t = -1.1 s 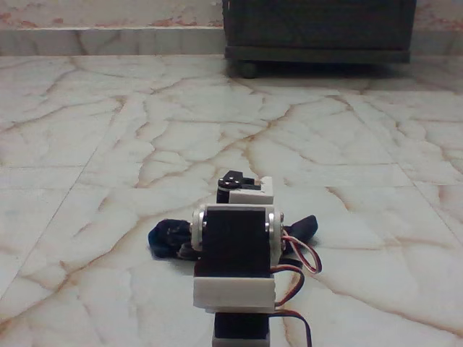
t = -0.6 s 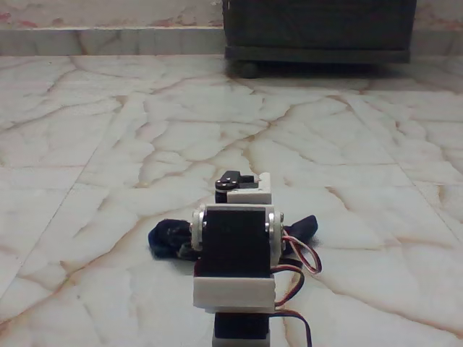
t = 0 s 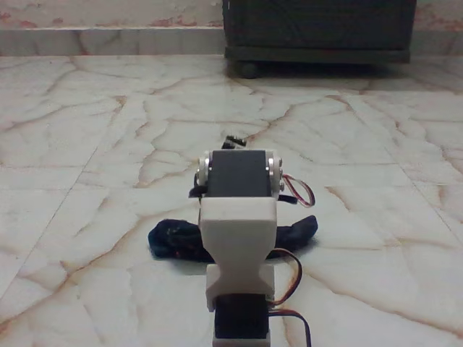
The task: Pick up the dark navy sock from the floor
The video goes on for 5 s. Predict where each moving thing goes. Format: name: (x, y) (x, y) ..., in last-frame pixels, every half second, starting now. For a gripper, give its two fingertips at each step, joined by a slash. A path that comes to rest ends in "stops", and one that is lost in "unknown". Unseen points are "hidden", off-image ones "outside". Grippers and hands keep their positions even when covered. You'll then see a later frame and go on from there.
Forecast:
dark navy sock: (233, 241) (233, 241) (233, 241) (233, 242) (234, 244) (239, 242) (250, 236) (270, 220) (291, 199) stops
gripper: (249, 179)/(249, 179) (238, 192)/(238, 192) (219, 233)/(219, 228) (215, 273)/(217, 266) (216, 289)/(216, 286) (221, 282)/(221, 281) (239, 240)/(239, 240) (266, 206)/(266, 206) (264, 177)/(264, 177) stops

